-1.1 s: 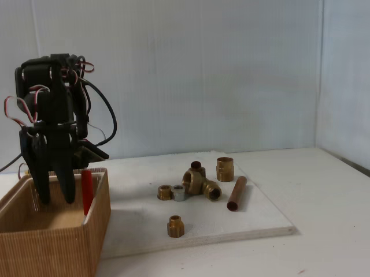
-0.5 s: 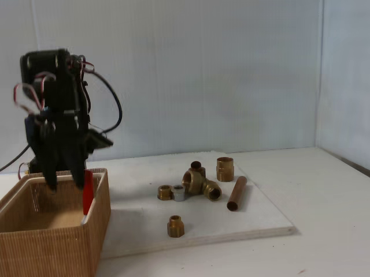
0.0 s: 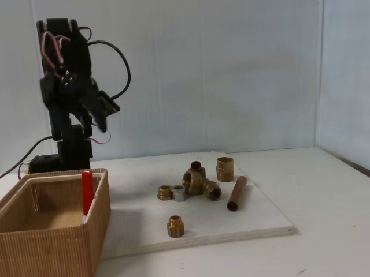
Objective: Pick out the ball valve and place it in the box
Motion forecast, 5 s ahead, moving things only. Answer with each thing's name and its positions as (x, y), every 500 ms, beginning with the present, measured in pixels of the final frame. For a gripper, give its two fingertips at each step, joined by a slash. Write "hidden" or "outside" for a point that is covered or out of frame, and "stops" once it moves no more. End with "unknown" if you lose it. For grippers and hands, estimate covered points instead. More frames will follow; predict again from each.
gripper: (73, 146)/(93, 140) (125, 131)/(148, 122) (180, 131)/(195, 116) (179, 143)/(191, 128) (173, 152)/(184, 136) (176, 162)/(187, 148) (170, 164)/(171, 163) (167, 167)/(168, 167) (149, 182)/(149, 182) stops

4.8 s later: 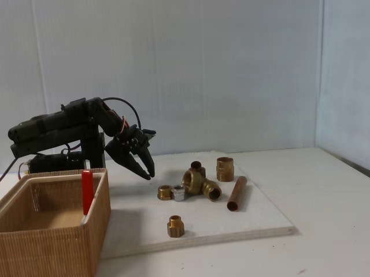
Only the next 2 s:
gripper: (150, 181)/(150, 180) (151, 180)/(152, 180) (164, 170)/(165, 170) (161, 174)/(161, 173) (161, 174)/(161, 173)

